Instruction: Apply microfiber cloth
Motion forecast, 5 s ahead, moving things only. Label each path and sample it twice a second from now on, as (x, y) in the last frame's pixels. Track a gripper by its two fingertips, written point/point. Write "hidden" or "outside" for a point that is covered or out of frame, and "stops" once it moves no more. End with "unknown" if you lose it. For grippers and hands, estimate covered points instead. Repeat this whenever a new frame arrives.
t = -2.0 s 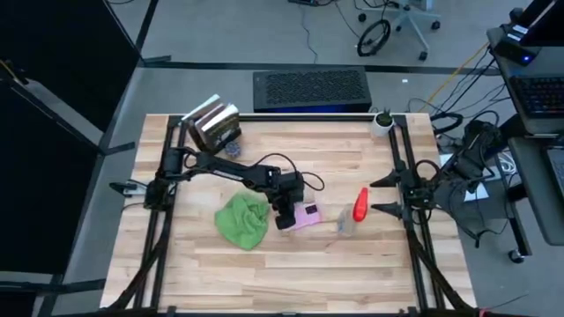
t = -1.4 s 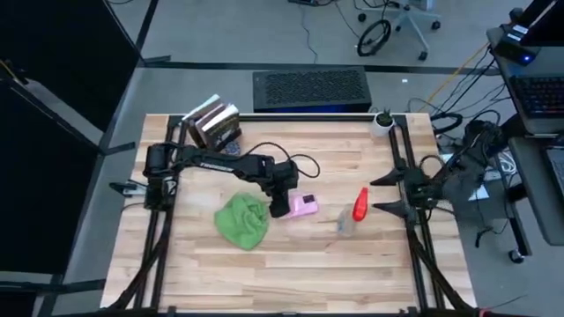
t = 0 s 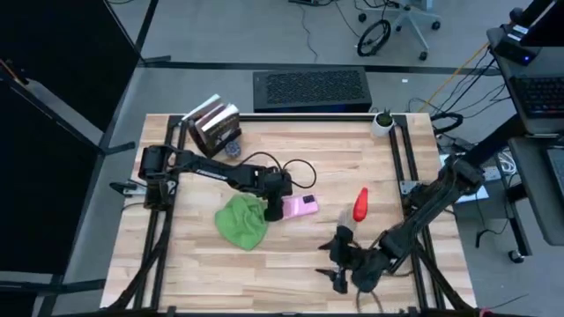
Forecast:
pink smartphone: (298, 207) (298, 207) (298, 207) (297, 217) (297, 224) stops
green microfiber cloth: (242, 221) (242, 221) (242, 221) (242, 221) (242, 221) (242, 221) (245, 222) (253, 224) (268, 226) (276, 227) (276, 232)
spray bottle with red nozzle: (352, 214) (360, 195) stops
left gripper: (284, 217)/(282, 203) (285, 217)/(282, 203) (284, 217)/(282, 203) (285, 225)/(285, 214) (284, 228)/(284, 213) (262, 231)/(263, 212) (250, 227)/(251, 215) (256, 223)/(257, 219) (270, 223)/(270, 219) (278, 226)/(278, 221) (278, 232)/(278, 227)
right gripper: (315, 269)/(317, 248) (327, 246)/(336, 227) (308, 235)/(317, 219) (304, 223)/(316, 210) (305, 225)/(317, 211) (306, 228)/(317, 212) (306, 229)/(316, 213) (307, 234)/(316, 216) (307, 243)/(315, 224) (307, 254)/(313, 235) (303, 248)/(308, 230)

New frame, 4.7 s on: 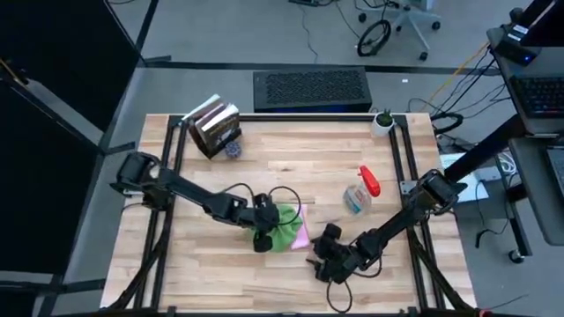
green microfiber cloth: (278, 227) (275, 236) (273, 242) (280, 239) (290, 235) (292, 237) (293, 237) (294, 237) (292, 258) (269, 238) (272, 241)
left gripper: (280, 227)/(280, 223) (276, 235)/(277, 231) (274, 241)/(275, 236) (283, 237)/(284, 233) (294, 234)/(295, 230) (295, 237)/(297, 233) (296, 237)/(298, 233) (297, 236)/(299, 232) (291, 253)/(293, 248) (271, 238)/(273, 233) (274, 240)/(275, 236)
right gripper: (306, 260)/(311, 240) (301, 240)/(306, 223) (296, 223)/(300, 208) stops

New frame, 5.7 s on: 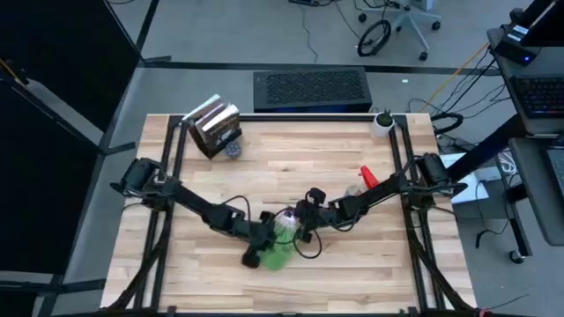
green microfiber cloth: (276, 246) (283, 219) (289, 212) (289, 186) (252, 203) (234, 212) (229, 216) stops
left gripper: (277, 244)/(279, 240) (284, 219)/(284, 215) (290, 213)/(290, 209) (290, 191)/(288, 187) (256, 210)/(256, 206) (240, 222)/(242, 217) (240, 228)/(243, 214) (256, 222)/(255, 205) (272, 218)/(268, 201) (283, 221)/(279, 207) (283, 222)/(283, 210)
right gripper: (293, 222)/(296, 209) (293, 222)/(296, 209) (295, 223)/(298, 209) (293, 222)/(296, 209) (293, 222)/(296, 209) (294, 223)/(295, 210) (296, 234)/(295, 218) (300, 241)/(298, 226) (302, 242)/(299, 228) (301, 235)/(297, 222) (300, 231)/(296, 220)

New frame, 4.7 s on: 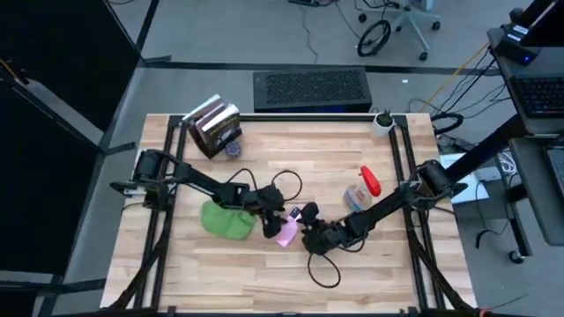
pink smartphone: (290, 226) (289, 228) (289, 229) (293, 231) (296, 228) (298, 224) (299, 224) (297, 222) (294, 218) (290, 214) (290, 213)
left gripper: (287, 222)/(284, 210) (279, 221)/(282, 210) (276, 222)/(284, 212) (285, 225)/(293, 215) (282, 221)/(286, 208) (282, 220)/(283, 205) (290, 219)/(290, 205) (292, 219)/(291, 205) (288, 220)/(284, 207) (284, 222)/(278, 208) (282, 223)/(275, 209)
right gripper: (300, 232)/(296, 220) (300, 231)/(296, 220) (300, 230)/(296, 220) (300, 228)/(295, 219) (300, 225)/(294, 217) (300, 223)/(298, 217) (300, 222)/(300, 217) (300, 220)/(299, 214) (300, 217)/(298, 211) (299, 213)/(297, 207) (298, 212)/(295, 205)

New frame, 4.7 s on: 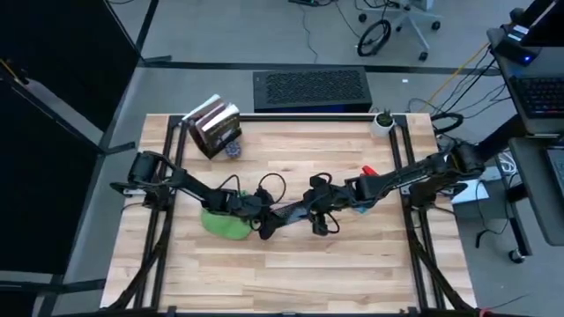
green microfiber cloth: (227, 219) (227, 219) (227, 219) (227, 219) (228, 219) (228, 218) (228, 217) (231, 217) (243, 215) (273, 208) (274, 208)
left gripper: (283, 223)/(276, 209) (281, 223)/(274, 209) (277, 223)/(270, 209) (275, 222)/(268, 209) (266, 222)/(261, 208) (252, 222)/(249, 206) (238, 223)/(237, 205) (237, 220)/(236, 207) (248, 214)/(248, 210) (273, 208)/(272, 203) (274, 208)/(273, 203)

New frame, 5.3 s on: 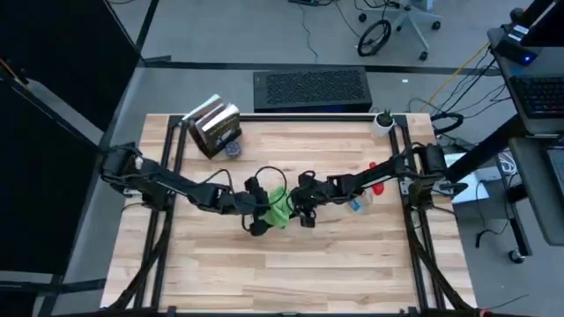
pink smartphone: hidden hidden (260, 227) (259, 227) (259, 227) (259, 227) (259, 227) (259, 226) (263, 223) (269, 219) (271, 219)
green microfiber cloth: (275, 208) (274, 213) (254, 228) (253, 218) (252, 210) (250, 211) (250, 220) (230, 235) (237, 230) (249, 219) (262, 220)
left gripper: (275, 208)/(274, 203) (276, 214)/(275, 209) (256, 225)/(257, 221) (253, 217)/(252, 213) (249, 210)/(248, 206) (249, 211)/(248, 207) (249, 221)/(248, 217) (229, 235)/(230, 231) (238, 229)/(239, 225) (250, 219)/(250, 215) (260, 220)/(260, 215)
right gripper: (290, 217)/(287, 208) (290, 215)/(288, 207) (293, 210)/(290, 205) (282, 213)/(281, 210) (273, 218)/(272, 214) (269, 223)/(267, 217) (273, 222)/(271, 213) (275, 220)/(272, 212) (280, 218)/(276, 211) (285, 219)/(282, 210) (285, 219)/(283, 210)

